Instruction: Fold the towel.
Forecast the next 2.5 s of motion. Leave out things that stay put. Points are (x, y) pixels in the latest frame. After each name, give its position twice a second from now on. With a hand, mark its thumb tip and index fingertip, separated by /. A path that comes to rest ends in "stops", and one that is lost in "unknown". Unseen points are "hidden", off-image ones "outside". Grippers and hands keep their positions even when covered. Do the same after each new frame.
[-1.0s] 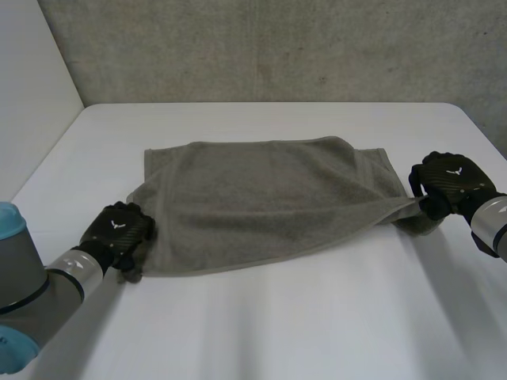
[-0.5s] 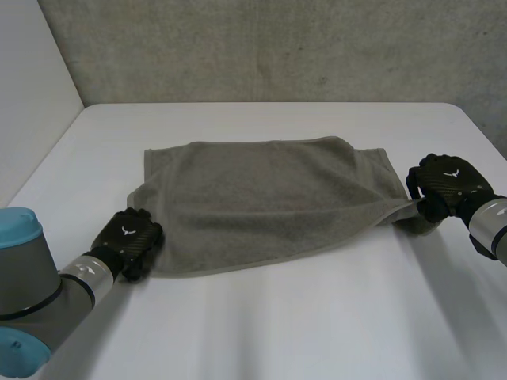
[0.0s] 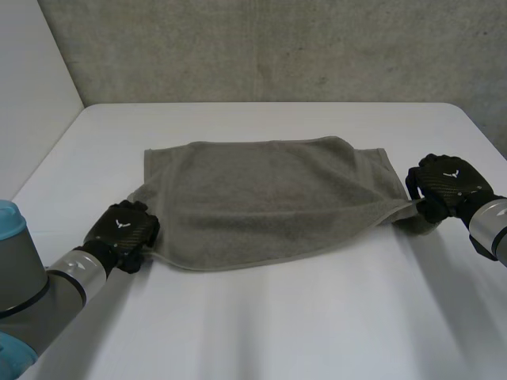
gray towel: (264, 199) (261, 209) (273, 217) (277, 220) stops
left hand: (144, 256)/(153, 241) (103, 211)/(111, 196) (143, 259)/(164, 221) (158, 278)/(179, 240) (155, 278)/(169, 254) (153, 281)/(171, 258)
right hand: (418, 204)/(415, 199) (455, 202)/(452, 195) (436, 217)/(429, 209) (429, 224)/(420, 216) (429, 226)/(420, 218) (429, 227)/(420, 220)

